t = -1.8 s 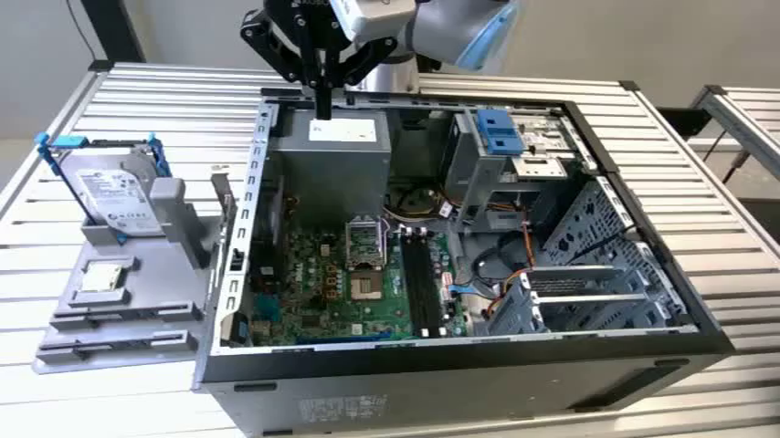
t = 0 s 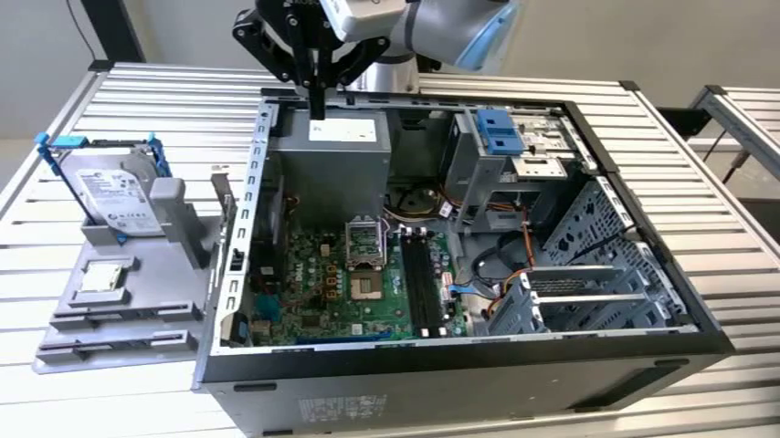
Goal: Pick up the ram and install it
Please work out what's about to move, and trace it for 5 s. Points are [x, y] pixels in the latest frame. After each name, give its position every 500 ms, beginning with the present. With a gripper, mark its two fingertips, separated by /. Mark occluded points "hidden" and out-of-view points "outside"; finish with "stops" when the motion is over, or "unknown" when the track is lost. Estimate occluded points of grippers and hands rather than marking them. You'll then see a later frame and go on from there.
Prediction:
black robot gripper: [313, 118]/[322, 118] [306, 118]/[313, 118] [294, 118]/[301, 118] [276, 117]/[284, 117] [258, 117]/[267, 117] [239, 117]/[248, 117] [217, 117]/[225, 117] [193, 117]/[201, 117] [170, 117]/[179, 117] [148, 116]/[157, 116] [126, 116]/[134, 116]

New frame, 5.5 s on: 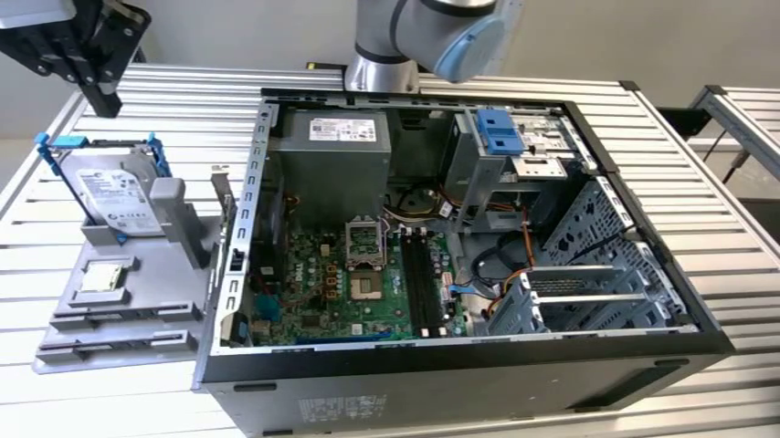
black robot gripper: [104, 116]/[112, 116] [82, 116]/[90, 116] [68, 116]/[76, 116] [61, 116]/[69, 116] [54, 124]/[63, 124] [44, 132]/[53, 132] [33, 140]/[43, 140] [21, 156]/[31, 156] [10, 170]/[19, 170] [6, 179]/[16, 179] [2, 187]/[11, 187]

